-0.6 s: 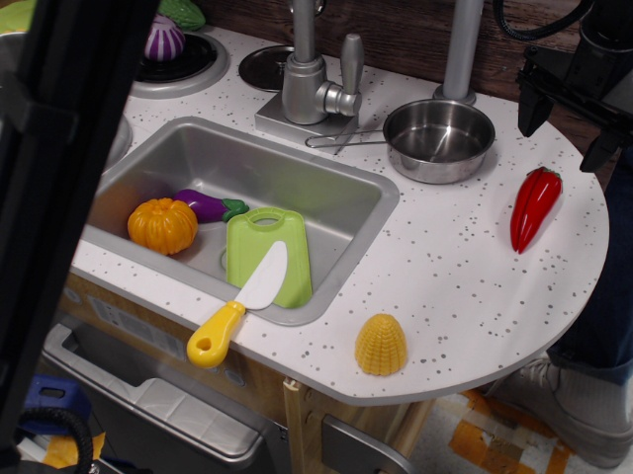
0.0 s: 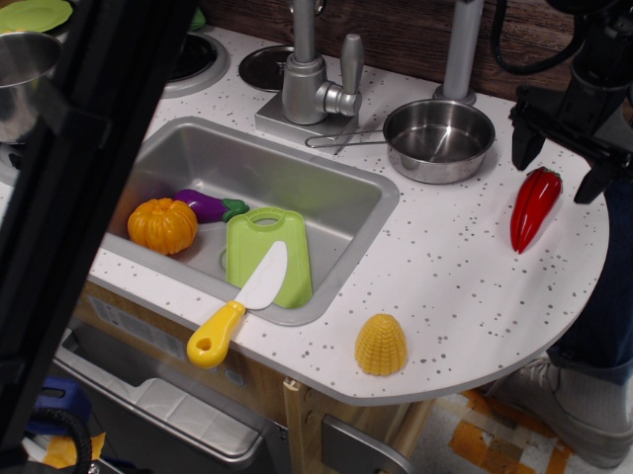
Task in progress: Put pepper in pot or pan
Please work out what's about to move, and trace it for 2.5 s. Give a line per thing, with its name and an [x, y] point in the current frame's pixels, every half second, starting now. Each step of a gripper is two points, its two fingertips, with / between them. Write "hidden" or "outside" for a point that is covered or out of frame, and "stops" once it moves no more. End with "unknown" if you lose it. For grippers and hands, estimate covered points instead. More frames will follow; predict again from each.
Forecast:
red chili pepper: [534, 206] [533, 200] [528, 168] [507, 138] [428, 115] [417, 131]
black robot gripper: [520, 169]/[581, 201] [509, 184]/[568, 214] [505, 156]/[553, 182] [488, 128]/[526, 153] [418, 104]/[447, 131] [392, 100]/[428, 136]

